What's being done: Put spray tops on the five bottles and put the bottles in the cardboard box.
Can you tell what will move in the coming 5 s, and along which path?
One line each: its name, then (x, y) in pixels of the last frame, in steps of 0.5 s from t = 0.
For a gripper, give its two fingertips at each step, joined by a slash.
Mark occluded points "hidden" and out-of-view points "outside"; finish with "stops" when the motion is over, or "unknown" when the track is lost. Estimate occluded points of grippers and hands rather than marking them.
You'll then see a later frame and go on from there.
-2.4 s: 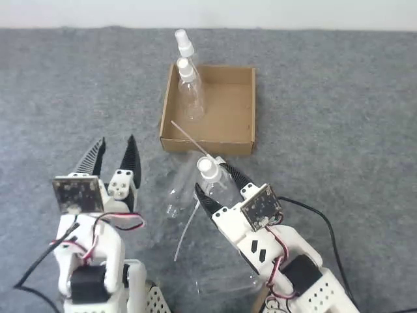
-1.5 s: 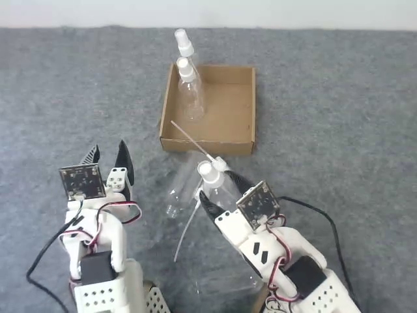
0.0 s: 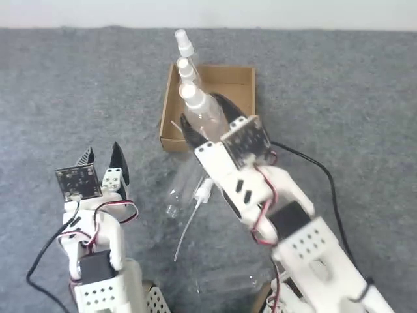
clear bottle with white spray top: (204, 115) (192, 108) (193, 103) (197, 100) (191, 105) (184, 110) (181, 113) stops
left gripper: (91, 146)/(115, 142) (91, 146)/(115, 142) (91, 146)/(115, 142) (90, 146)/(115, 141) (90, 146)/(114, 141) (86, 147)/(111, 142) (83, 148)/(108, 142) stops
right gripper: (182, 115)/(212, 93) (173, 109)/(200, 91) (175, 104)/(202, 90) (179, 101)/(207, 92) (174, 106)/(200, 97) (167, 112)/(196, 102) (164, 115)/(194, 104) (165, 116)/(194, 105) (166, 119)/(195, 107) (167, 122)/(197, 109) (172, 129)/(202, 114)

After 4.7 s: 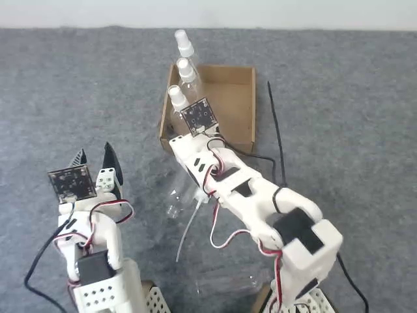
clear plastic bottle: (232, 282) (232, 282) (232, 282) (232, 282) (232, 282) (232, 282) (232, 282) hidden hidden hidden (262, 240)
left gripper: (83, 148)/(108, 142) (82, 149)/(107, 142) (81, 149)/(106, 142) (76, 150)/(101, 142) (75, 149)/(100, 141) (75, 149)/(100, 141) (68, 151)/(93, 142) (65, 151)/(89, 142) stops
right gripper: (167, 124)/(197, 110) (175, 132)/(204, 118) (182, 140)/(211, 126) (193, 158)/(220, 143) (202, 194)/(224, 174) (214, 231)/(231, 208) (216, 273)/(225, 247) (221, 292)/(223, 267) (225, 284)/(233, 260) (233, 265)/(247, 243) (243, 240)/(264, 223)

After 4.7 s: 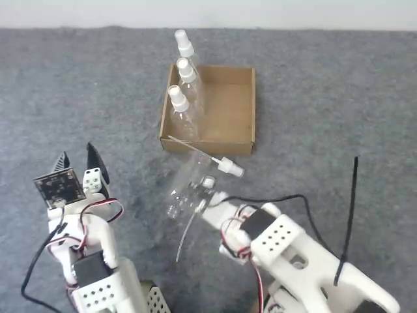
right gripper: (238, 254)/(254, 234) (246, 230)/(270, 216) (255, 222)/(280, 217) (264, 214)/(289, 217) (271, 209)/(296, 213) (275, 208)/(300, 202) (279, 210)/(297, 192) (279, 217)/(284, 192) (276, 233)/(271, 208) (276, 244)/(266, 220) (277, 241)/(276, 217)

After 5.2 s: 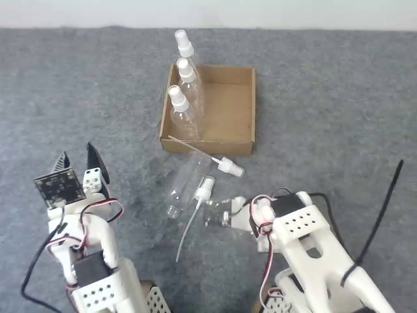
clear plastic bottle: hidden (285, 209) (289, 207) (293, 206) hidden hidden hidden hidden hidden (296, 198) (291, 192)
right gripper: (277, 239)/(281, 215) (280, 220)/(297, 201) (280, 218)/(298, 200) (280, 217)/(298, 199) (276, 215)/(296, 198) (274, 217)/(298, 200) (273, 216)/(299, 197) (275, 212)/(300, 193) (276, 208)/(300, 190) (278, 204)/(300, 186) (274, 200)/(299, 181)

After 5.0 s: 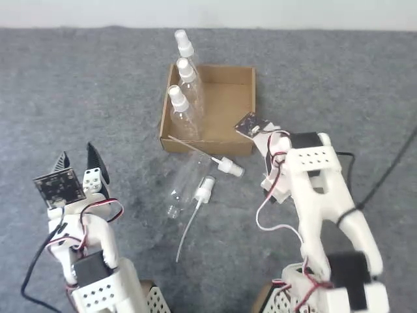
clear plastic bottle: (291, 192) (281, 181) (263, 175) (259, 173) (255, 170) (266, 163) (284, 158) (300, 155) (315, 152) stops
clear plastic bottle: (187, 183) (187, 183) (187, 183) (187, 183) (187, 183) (187, 183) (187, 183) (187, 183) (187, 183) (182, 182) (175, 179)
left gripper: (65, 151)/(89, 142) (65, 151)/(89, 142) (65, 151)/(89, 142) (65, 151)/(89, 142) (65, 151)/(89, 142) (80, 151)/(105, 143) (130, 157)/(158, 158) (158, 167)/(183, 173) (186, 176)/(208, 188) (190, 182)/(210, 194) (195, 186)/(211, 196)
right gripper: (274, 200)/(299, 181) (265, 189)/(294, 172) (246, 178)/(277, 161) (238, 171)/(270, 156) (231, 166)/(265, 153) (244, 155)/(276, 146) (262, 146)/(295, 143) (280, 140)/(313, 142) (299, 134)/(332, 142) stops

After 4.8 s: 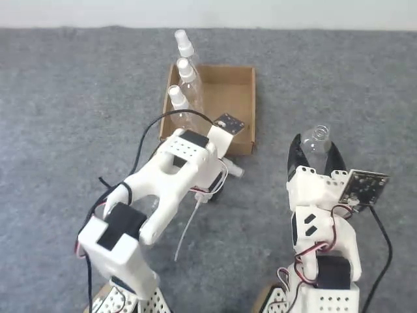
clear plastic bottle: (315, 152) (315, 152) (309, 152) (287, 156) (262, 164) (252, 169) (240, 175) (225, 183) (214, 189) (209, 191) (208, 192)
white spray top with tube: (195, 211) (191, 209) (186, 206) (183, 197) (173, 180) (158, 161) (148, 149) (140, 142) (137, 141) (145, 144) (156, 148)
left gripper: (193, 186)/(212, 196) (197, 187)/(210, 196) (194, 181)/(208, 189) (190, 168)/(205, 176) (176, 154)/(193, 159) (151, 137)/(171, 138) (130, 130)/(154, 127) (112, 128)/(140, 123) (106, 130)/(136, 123) (114, 132)/(143, 126) (126, 134)/(156, 129)
right gripper: (299, 134)/(332, 142) (299, 134)/(332, 142) (291, 135)/(323, 140) (267, 143)/(300, 142) (241, 158)/(272, 147) (230, 164)/(261, 151) (219, 171)/(247, 157) (205, 181)/(231, 164) (193, 188)/(217, 168) (187, 191)/(210, 170) (186, 192)/(209, 170)

